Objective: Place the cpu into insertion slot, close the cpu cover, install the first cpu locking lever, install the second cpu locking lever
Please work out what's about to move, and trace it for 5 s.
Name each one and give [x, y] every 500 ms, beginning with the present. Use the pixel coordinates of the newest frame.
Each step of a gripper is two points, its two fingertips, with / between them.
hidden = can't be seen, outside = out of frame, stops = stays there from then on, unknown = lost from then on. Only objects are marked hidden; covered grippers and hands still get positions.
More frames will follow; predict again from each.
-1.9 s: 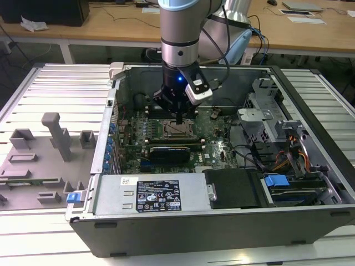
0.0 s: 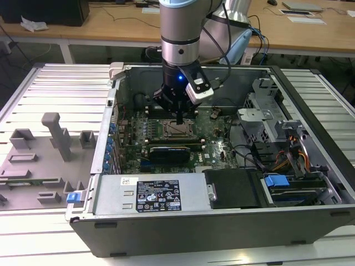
gripper: [180, 123]/[180, 123] [180, 124]/[180, 124] [180, 126]/[180, 126] [181, 130]/[181, 130] [178, 132]/[178, 132] [177, 132]/[177, 132] [176, 132]/[175, 132] [175, 134]/[175, 134] [172, 135]/[172, 135] [170, 135]/[170, 135] [166, 136]/[166, 136]

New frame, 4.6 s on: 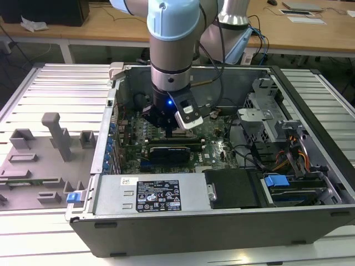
gripper: [169, 135]/[169, 135] [166, 137]/[166, 137] [165, 136]/[165, 136] [163, 137]/[163, 137] [161, 137]/[161, 137] [161, 137]/[161, 137] [161, 135]/[161, 135] [165, 134]/[165, 134] [169, 134]/[169, 134] stops

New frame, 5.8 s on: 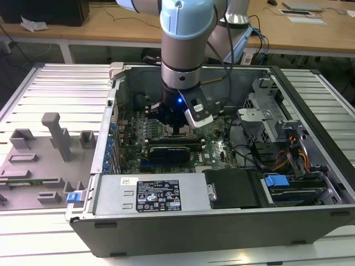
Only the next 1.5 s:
gripper: [176, 133]/[176, 133] [177, 128]/[176, 128] [178, 126]/[178, 126] [179, 125]/[179, 125]

